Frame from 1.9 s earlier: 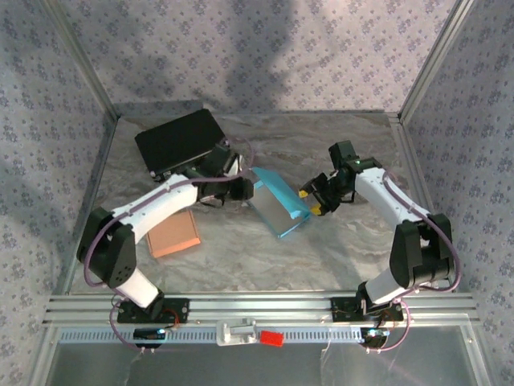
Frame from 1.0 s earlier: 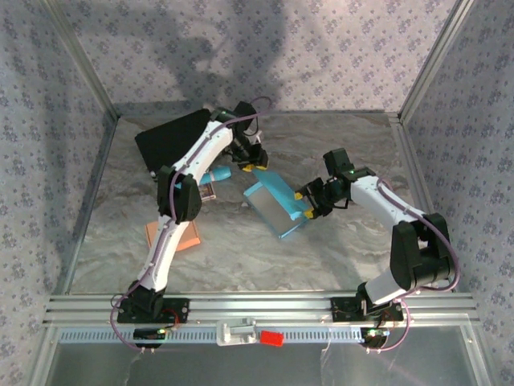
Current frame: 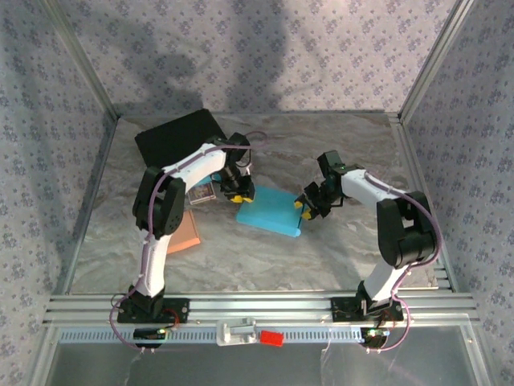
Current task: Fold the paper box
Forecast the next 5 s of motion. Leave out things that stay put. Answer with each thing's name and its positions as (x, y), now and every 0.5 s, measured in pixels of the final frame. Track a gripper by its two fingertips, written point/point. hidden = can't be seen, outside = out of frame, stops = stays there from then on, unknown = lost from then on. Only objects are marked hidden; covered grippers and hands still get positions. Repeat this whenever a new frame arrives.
robot's right gripper: (296, 208)/(301, 215) (296, 207)/(306, 216) (292, 221)/(302, 226) (293, 222)/(303, 227) (296, 218)/(308, 223) (298, 216)/(303, 217) (300, 216)/(301, 217) (302, 210)/(309, 213) (302, 210)/(306, 212) (301, 205)/(311, 209) (297, 195)/(311, 205)

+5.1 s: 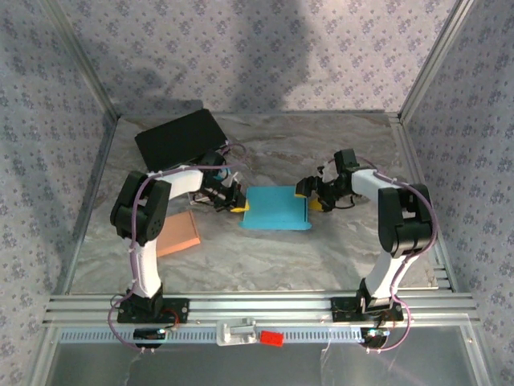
blue paper box: (275, 208) (272, 204) (273, 198) (277, 202) (278, 204) stops
robot's left gripper: (245, 210)/(245, 210) (243, 209)/(244, 209) (253, 190)/(258, 193) (261, 205)/(265, 216) (262, 205)/(266, 217) (263, 203)/(267, 216) (255, 195)/(264, 222) (229, 162)/(251, 167) (264, 187)/(274, 215) (263, 195)/(267, 220) (265, 197)/(268, 213)
robot's right gripper: (295, 195)/(308, 205) (286, 199)/(294, 206) (290, 192)/(294, 199) (295, 195)/(298, 203) (297, 198)/(300, 205) stops

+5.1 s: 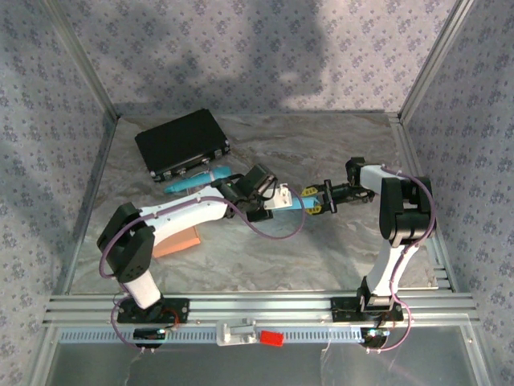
blue paper box: (282, 205) (275, 201) (278, 201) (278, 201) (278, 201) (274, 199) (272, 198) (272, 199) stops
robot's left gripper: (265, 198)/(268, 212) (265, 201)/(268, 213) (242, 194)/(256, 208) (236, 206)/(251, 200) (244, 209)/(251, 204) (245, 204)/(245, 204) (240, 203)/(240, 203) (232, 197)/(238, 194) (269, 205)/(275, 222) (264, 197)/(267, 216) (261, 203)/(266, 223)
robot's right gripper: (301, 197)/(304, 209) (302, 199)/(306, 211) (308, 191)/(311, 199) (311, 166)/(320, 172) (301, 176)/(310, 182) (293, 180)/(310, 191) (285, 187)/(297, 195) (281, 185)/(284, 190) (286, 192)/(289, 199) (290, 197)/(292, 204) (295, 196)/(297, 203)

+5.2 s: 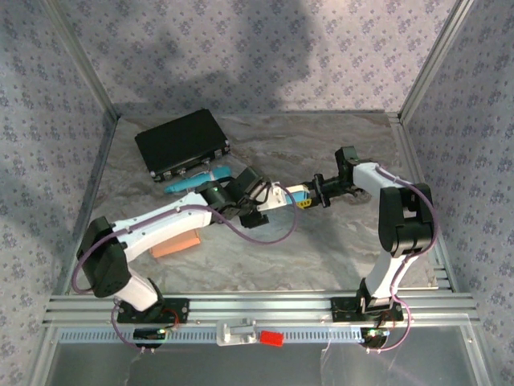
blue paper box: (275, 200) (275, 199) (275, 198) (275, 198) (276, 202) (275, 212) (266, 221) stops
robot's left gripper: (257, 194)/(263, 216) (252, 189)/(260, 212) (258, 192)/(264, 213) (261, 196)/(264, 206) (263, 202)/(265, 209) (261, 214)/(263, 221) (253, 220)/(256, 227) stops
robot's right gripper: (294, 196)/(296, 203) (294, 193)/(296, 201) (294, 192)/(296, 200) (294, 191)/(296, 199) (297, 190)/(300, 204) (330, 172)/(337, 190) (316, 200)/(322, 199) (296, 199)/(301, 195) (293, 198)/(295, 197) (295, 199)/(295, 199) (300, 190)/(304, 188)

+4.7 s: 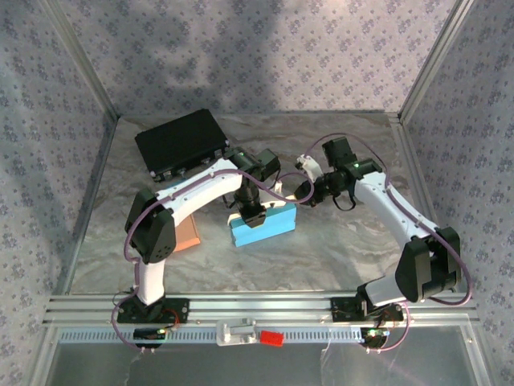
robot's left gripper: (252, 218)/(255, 224) (252, 217)/(255, 224) (252, 217)/(255, 223) (252, 217)/(255, 223) (253, 217)/(255, 223) (254, 215)/(257, 221) (254, 213)/(258, 220) (252, 209)/(258, 219) (251, 207)/(259, 218) (242, 188)/(254, 198) (211, 211)/(220, 213)

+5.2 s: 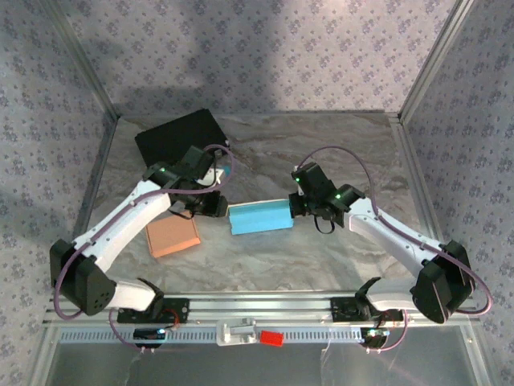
robot's left gripper: (216, 212)/(224, 212) (225, 208)/(231, 209) (226, 208)/(230, 208) (226, 208)/(229, 208) (229, 208)/(229, 209) (229, 208)/(230, 208) (230, 208)/(231, 208) (230, 208)/(231, 208) (231, 210)/(231, 210) (230, 212)/(231, 212) (232, 215)/(232, 215)
robot's right gripper: (296, 202)/(296, 202) (296, 203)/(296, 202) (296, 202)/(296, 202) (296, 202)/(296, 202) (296, 202)/(296, 202) (296, 202)/(296, 202) (297, 202)/(297, 201) (296, 201)/(297, 201) (296, 201)/(296, 201) (296, 201)/(296, 201) (289, 208)/(305, 208)

